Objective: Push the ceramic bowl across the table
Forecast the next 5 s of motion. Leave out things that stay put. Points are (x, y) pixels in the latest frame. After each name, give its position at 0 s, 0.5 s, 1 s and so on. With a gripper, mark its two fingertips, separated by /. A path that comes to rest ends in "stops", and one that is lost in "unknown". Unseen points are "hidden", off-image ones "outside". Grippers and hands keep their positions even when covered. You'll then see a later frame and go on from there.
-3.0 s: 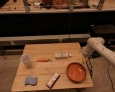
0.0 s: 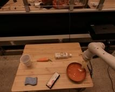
robot's right gripper: (82, 67)/(79, 56) (81, 68)/(79, 57) (81, 68)/(79, 59) (81, 69)/(80, 66) (77, 71)/(77, 70) (75, 71)/(74, 70) (73, 71)/(73, 70) (71, 71)/(71, 70) (72, 70)/(72, 69) (72, 70)/(72, 69) (71, 69)/(71, 68)

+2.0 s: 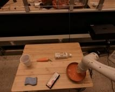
robot's right gripper: (77, 71)/(77, 70) (75, 71)/(74, 70) (73, 71)/(73, 70) (71, 71)/(71, 70) (72, 70)/(72, 69) (72, 70)/(72, 69) (71, 69)/(71, 68) (71, 69)/(71, 68) (71, 68)/(71, 67) (71, 67)/(70, 67) (70, 67)/(70, 66)

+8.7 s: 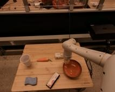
red-brown ceramic bowl: (72, 69) (72, 69) (72, 69) (72, 69) (72, 69) (72, 69) (70, 68) (66, 67) (61, 67) (57, 68) (54, 69)
black and white rectangular eraser: (53, 80) (53, 80) (53, 80) (53, 80) (53, 80) (53, 80) (53, 80) (53, 81) (52, 82) (50, 84) (49, 86)
robot's right gripper: (65, 63)/(65, 62) (64, 62)/(64, 62) (64, 62)/(63, 62) (66, 62)/(66, 61) (66, 64)/(65, 63) (65, 65)/(65, 65) (63, 67)/(63, 67) (59, 69)/(59, 68) (56, 71)/(55, 70) (51, 73)/(50, 72) (48, 75)/(48, 74)

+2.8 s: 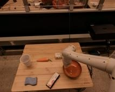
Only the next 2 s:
red-brown ceramic bowl: (72, 69) (68, 68) (63, 67) (59, 68) (54, 69)
black and white rectangular eraser: (53, 80) (53, 81) (52, 81) (51, 83) (49, 86)
robot's right gripper: (64, 67)/(64, 66) (60, 69)/(60, 68) (57, 70)/(57, 69) (53, 72)/(53, 71) (49, 74)/(49, 73)

